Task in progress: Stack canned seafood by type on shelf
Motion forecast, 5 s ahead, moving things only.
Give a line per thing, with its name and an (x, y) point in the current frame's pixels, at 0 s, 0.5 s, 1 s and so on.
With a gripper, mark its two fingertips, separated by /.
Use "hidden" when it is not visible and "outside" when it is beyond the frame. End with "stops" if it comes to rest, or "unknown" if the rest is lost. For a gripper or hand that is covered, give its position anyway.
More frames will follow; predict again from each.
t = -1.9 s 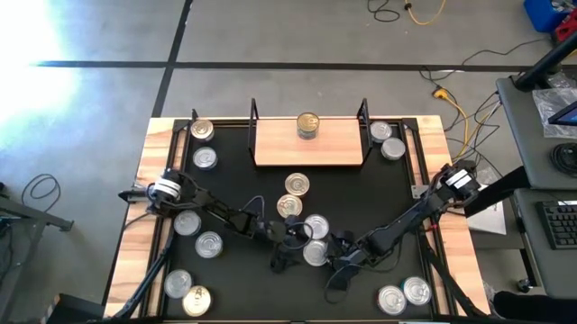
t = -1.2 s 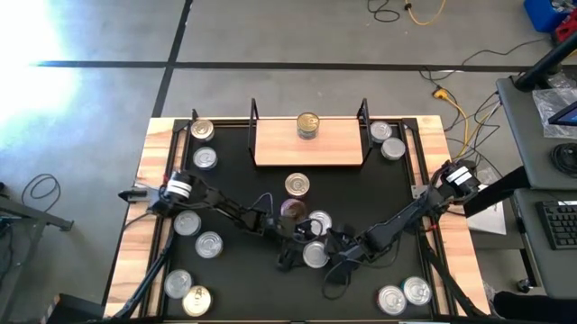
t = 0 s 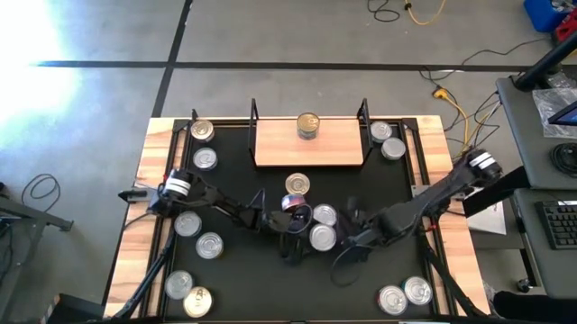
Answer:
silver-lidded can: (323, 238) (322, 198) (308, 166) (306, 155) (306, 148) (307, 141) (308, 146) stops
left gripper: (322, 221)/(315, 248) (319, 186)/(315, 211) (311, 156)/(306, 178) (309, 148)/(305, 170) (309, 146)/(306, 168) (309, 144)/(307, 167) (300, 173)/(296, 202) (292, 199)/(289, 230) (286, 219)/(283, 249) (284, 225)/(282, 257) (279, 236)/(276, 265)
right gripper: (334, 240)/(335, 216) (348, 210)/(349, 190) (322, 175)/(325, 160) (313, 164)/(316, 147) (309, 158)/(311, 139) (304, 153)/(307, 131) (303, 157)/(306, 136) (314, 154)/(318, 141) (362, 167)/(363, 149) (376, 160)/(379, 140) (379, 146)/(392, 133)

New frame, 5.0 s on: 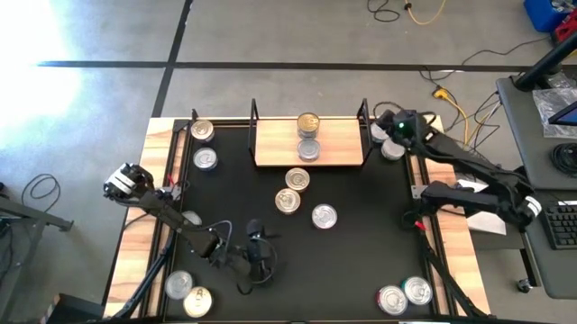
silver-lidded can: (393, 148) (392, 149) (391, 149) (389, 169) (379, 181) (372, 190) (367, 198) (359, 239) (357, 250) stops
silver pull-tab can with red label: (325, 217) (325, 217) (325, 217) (325, 217) (325, 217) (325, 217) (325, 217) (325, 217) (325, 214) (326, 209) (326, 205)
left gripper: (279, 236)/(276, 265) (277, 233)/(274, 264) (274, 230)/(271, 262) (270, 231)/(268, 262) (259, 246)/(257, 277) (276, 253)/(273, 283) (302, 256)/(297, 286) (322, 245)/(317, 274) (334, 240)/(328, 268) (344, 240)/(337, 266) (353, 239)/(346, 264)
right gripper: (379, 146)/(392, 133) (381, 152)/(394, 136) (383, 158)/(396, 140) (381, 178)/(392, 159) (372, 191)/(383, 173) (365, 199)/(378, 182) (359, 207)/(374, 190) (352, 248)/(365, 228) (352, 260)/(363, 239) stops

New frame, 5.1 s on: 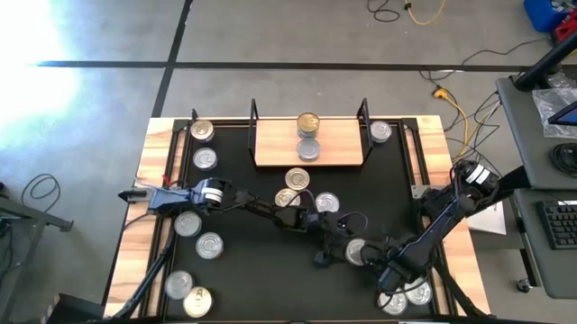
silver-lidded can: (358, 252) (360, 256) (358, 251) (348, 235) (322, 197) (312, 168) (306, 146) stops
left gripper: (355, 238)/(348, 264) (362, 244)/(353, 268) (362, 240)/(352, 263) (352, 223)/(344, 247) (322, 186)/(317, 209) (313, 158)/(308, 180) (311, 137)/(302, 158) stops
right gripper: (355, 264)/(366, 242) (358, 268)/(369, 246) (358, 264)/(369, 242) (356, 255)/(366, 232) (350, 240)/(348, 217) (324, 204)/(324, 186) (307, 158)/(306, 146) (300, 154)/(302, 137) stops

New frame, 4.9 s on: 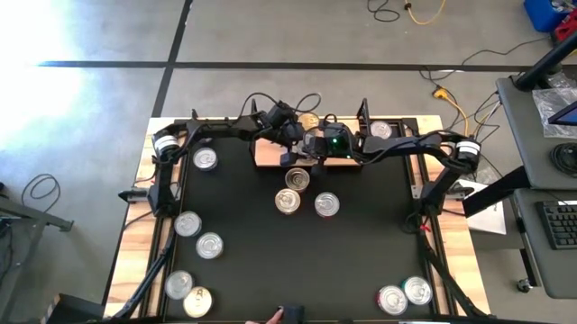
left gripper: (312, 135)/(303, 156) (312, 134)/(303, 155) (315, 135)/(305, 155) (316, 136)/(306, 156) (315, 138)/(305, 157) (309, 134)/(299, 158) (302, 132)/(294, 158) (297, 145)/(294, 172) (298, 171)/(296, 199) (301, 200)/(299, 228) (305, 229)/(301, 257)
right gripper: (300, 153)/(303, 134) (300, 153)/(303, 134) (301, 152)/(304, 133) (301, 152)/(304, 133) (302, 153)/(305, 134) (309, 152)/(311, 137) (310, 152)/(312, 137) (308, 151)/(310, 135) (313, 170)/(315, 151) (320, 193)/(323, 172) (327, 217)/(330, 193)

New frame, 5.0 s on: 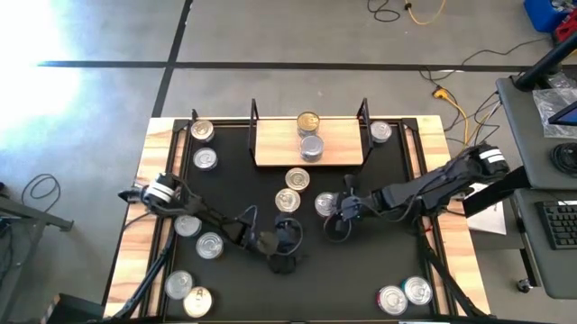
silver pull-tab can with red label: (326, 204) (316, 220) (315, 223) (316, 225) (317, 229) stops
left gripper: (305, 229)/(301, 257) (308, 234)/(305, 261) (307, 229)/(307, 251) (304, 220)/(306, 245) (303, 224)/(305, 249) (305, 229)/(304, 254) (302, 229)/(301, 257) (301, 229)/(300, 257) (301, 229)/(300, 257) (300, 229)/(299, 257) (302, 225)/(303, 252)
right gripper: (327, 217)/(330, 193) (316, 231)/(316, 209) (329, 230)/(332, 208) (329, 237)/(332, 214) (329, 239)/(331, 215) (327, 243)/(329, 219) (329, 244)/(332, 221) (328, 245)/(331, 221) (325, 248)/(328, 223) (330, 247)/(332, 221) (323, 244)/(326, 218)

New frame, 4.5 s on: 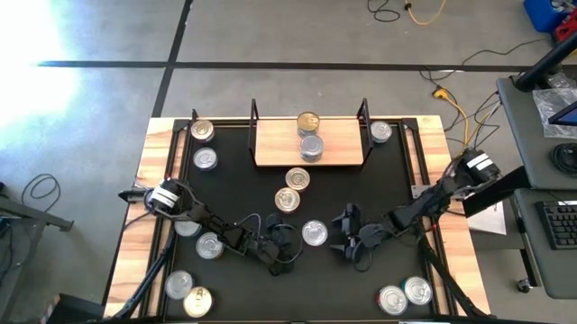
silver pull-tab can with red label: (315, 233) (315, 231) (315, 228) (318, 216) (327, 188) (332, 162) (332, 154) (331, 154) (330, 157) (330, 160) (331, 162)
left gripper: (300, 229)/(299, 257) (302, 225)/(303, 252) (304, 222)/(307, 248) (303, 221)/(307, 246) (295, 225)/(300, 250) (288, 230)/(295, 253) (288, 222)/(295, 245) (292, 205)/(298, 233) (292, 196)/(297, 224) (288, 190)/(295, 219) (286, 181)/(292, 210)
right gripper: (330, 247)/(332, 221) (323, 244)/(326, 218) (317, 241)/(320, 216) (316, 228)/(319, 204) (323, 199)/(327, 177) (326, 172)/(330, 152) (326, 163)/(329, 143) (324, 163)/(329, 144) (323, 166)/(329, 146) (322, 169)/(332, 149) (323, 171)/(336, 152)

